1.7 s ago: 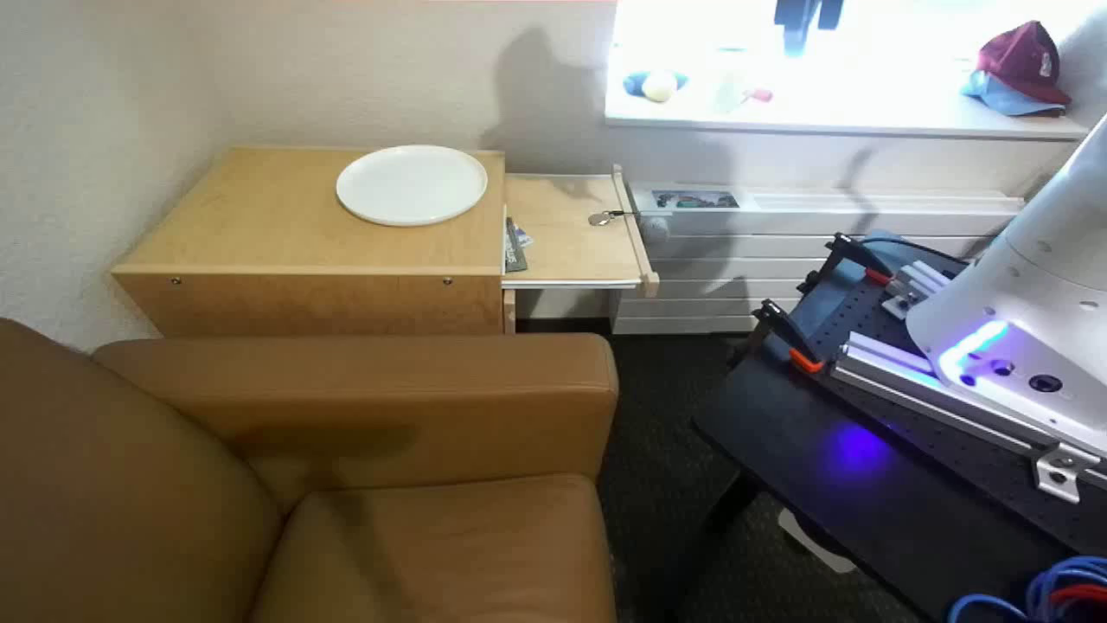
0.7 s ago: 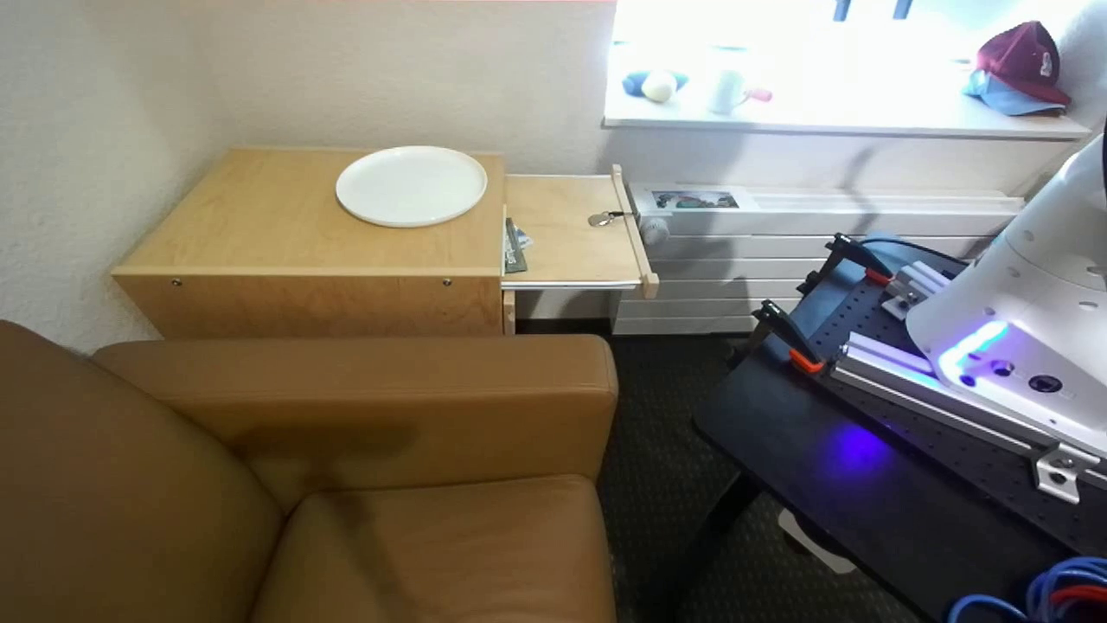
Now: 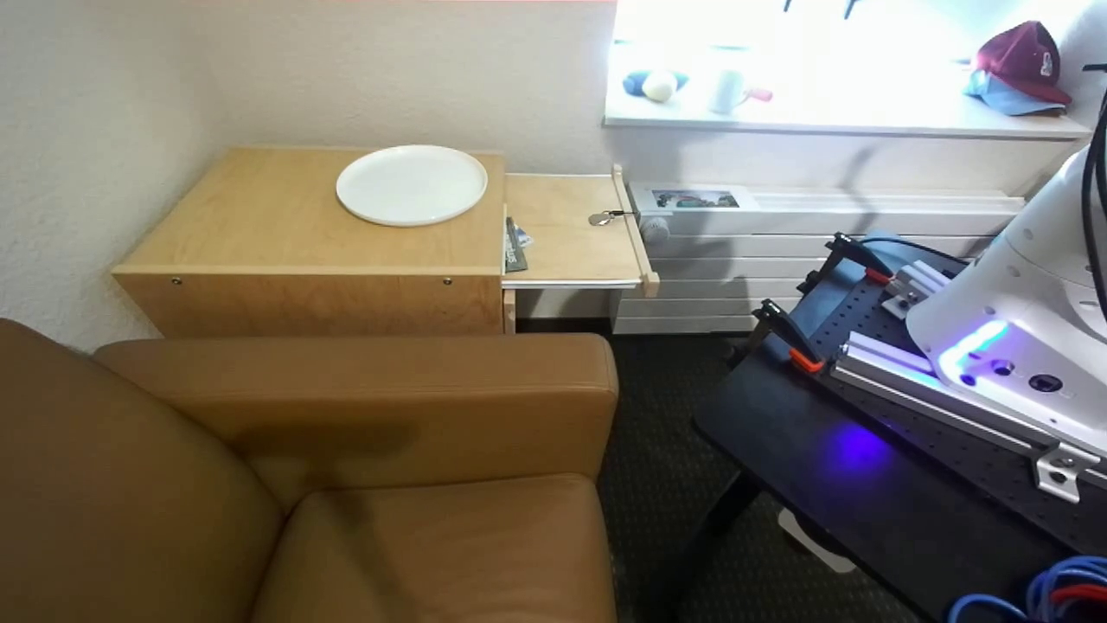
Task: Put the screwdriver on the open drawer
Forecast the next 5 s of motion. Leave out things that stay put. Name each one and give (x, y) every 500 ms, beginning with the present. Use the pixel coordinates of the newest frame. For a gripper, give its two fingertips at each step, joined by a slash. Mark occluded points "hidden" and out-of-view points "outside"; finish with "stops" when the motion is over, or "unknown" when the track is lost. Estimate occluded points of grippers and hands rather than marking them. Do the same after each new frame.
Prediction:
gripper: (841, 17)/(787, 12) (848, 14)/(801, 4) (806, 39)/(771, 28) (817, 54)/(795, 42) (801, 65)/(788, 56) (773, 81)/(778, 74) (763, 76)/(778, 68) (753, 85)/(769, 75) (748, 98)/(766, 88) (758, 99)/(769, 93) (765, 96)/(772, 92)

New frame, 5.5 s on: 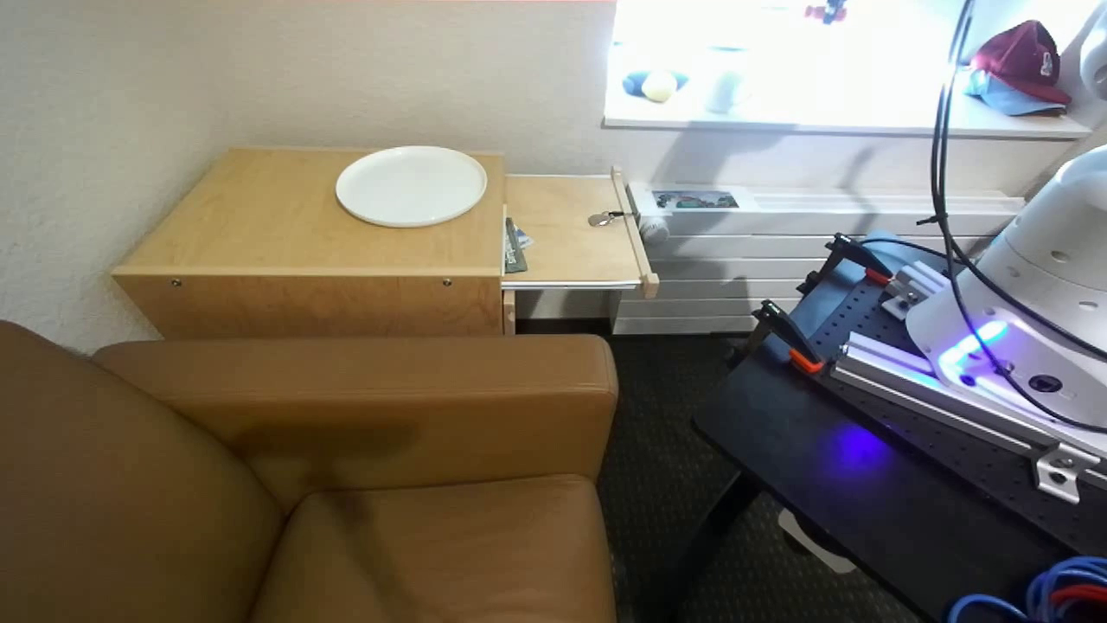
gripper: (827, 23)/(832, 19) outside outside outside outside outside outside outside outside outside outside

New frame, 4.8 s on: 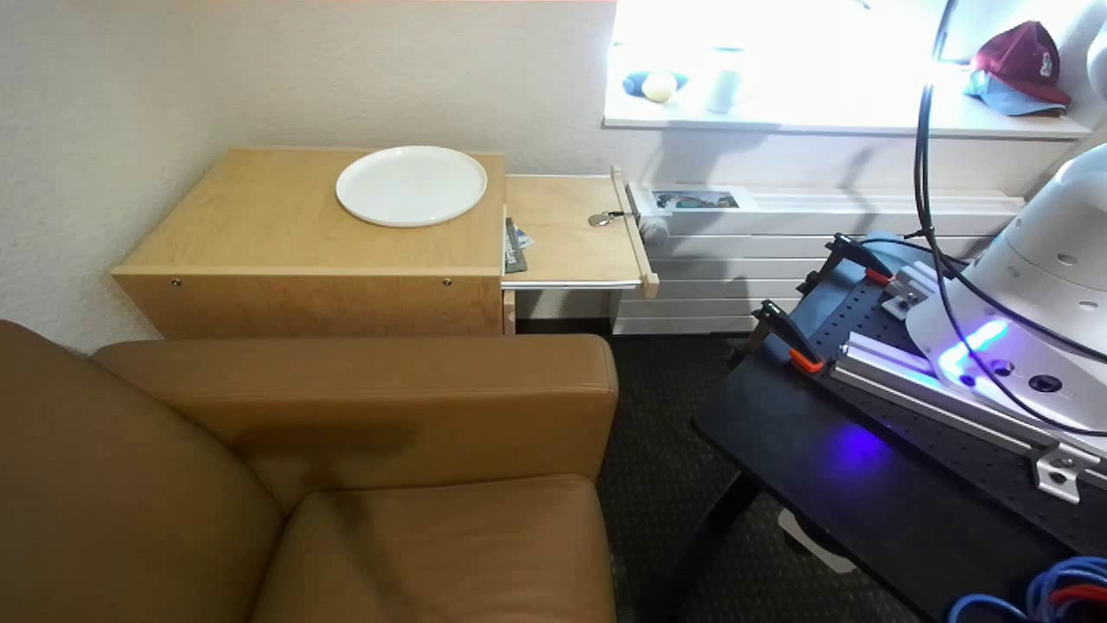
red-handled screwdriver: hidden hidden hidden (847, 0) (847, 2) (834, 8) (801, 12) (774, 5) (756, 10) (730, 20) (704, 30)
gripper: outside outside outside outside (816, 5)/(812, 11) (817, 2)/(814, 8) (770, 19)/(772, 25) outside/(759, 5) (728, 23)/(736, 28) (683, 48)/(694, 52) (695, 36)/(708, 39)

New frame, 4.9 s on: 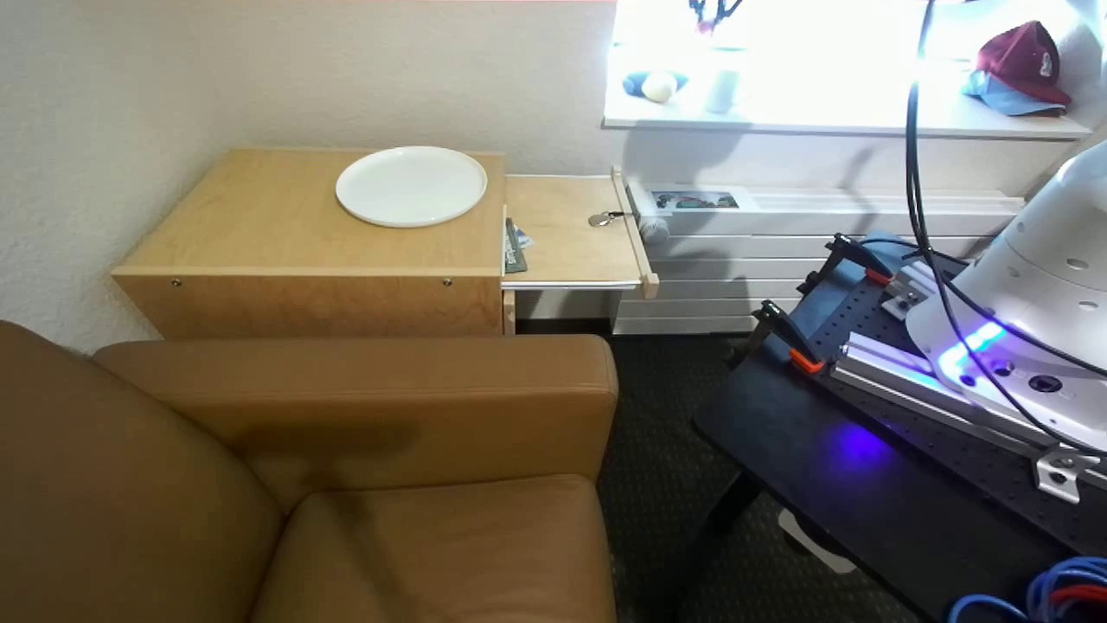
red-handled screwdriver: (711, 28) (684, 36) (678, 40) (689, 40) (710, 18) (737, 3) hidden (778, 61) (760, 144) (770, 208) (781, 222)
gripper: (698, 32)/(711, 35) (670, 49)/(684, 51) (671, 60)/(685, 61) (678, 49)/(692, 49) (700, 21)/(713, 20) (728, 3)/outside outside (803, 26)/(818, 22) (766, 159)/(776, 153) (783, 227)/(790, 217) (792, 237)/(798, 227)

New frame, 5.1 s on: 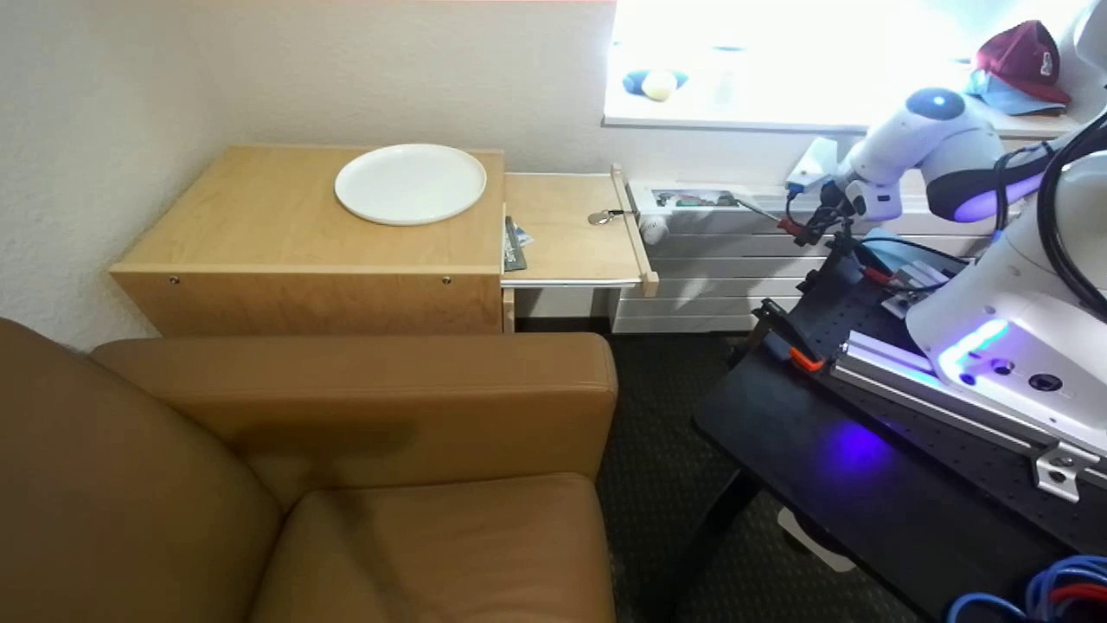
red-handled screwdriver: (782, 223) (799, 204) (812, 196) (792, 185) (767, 141) (744, 117) (729, 86) (694, 78) (675, 76) (588, 73) (556, 109)
gripper: (798, 241)/(803, 232) (812, 223)/(815, 213) (822, 217)/(824, 207) (805, 209)/(806, 199) (775, 161)/(776, 150) (757, 147)/(757, 136) (737, 111)/(737, 98) (700, 99)/(696, 84) (691, 97)/(685, 81) (609, 70)/(600, 50) (572, 147)/(559, 130)

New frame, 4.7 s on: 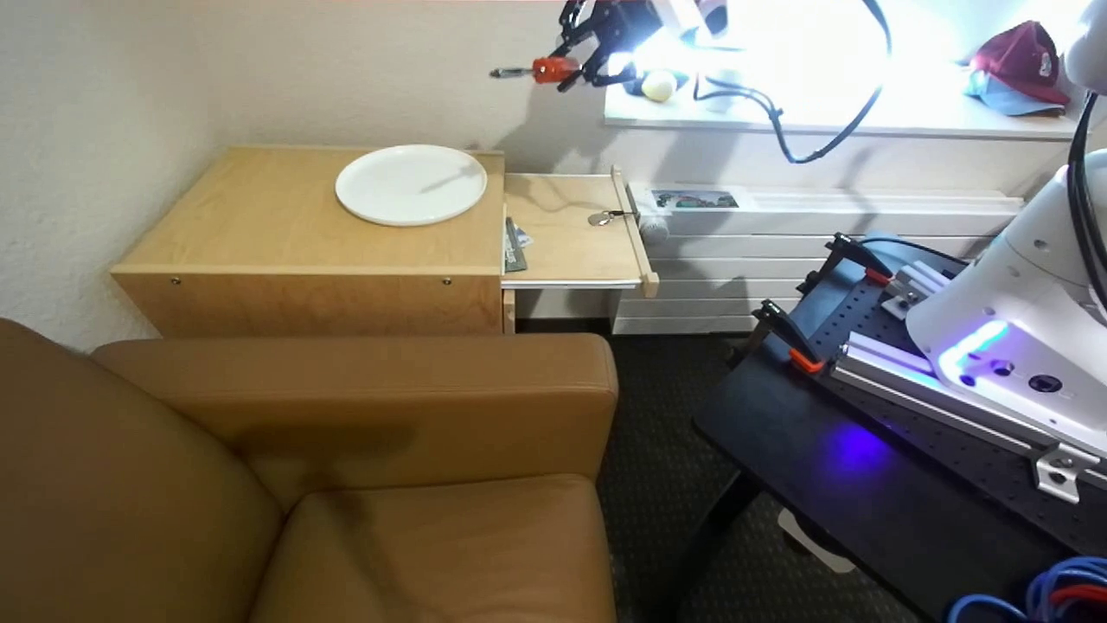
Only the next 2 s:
red-handled screwdriver: (541, 71) (569, 142) (573, 184) (567, 211) (560, 237)
gripper: (561, 90)/(548, 69) (595, 166)/(582, 151) (607, 189)/(595, 176) (590, 232)/(579, 219) (586, 241)/(576, 227)

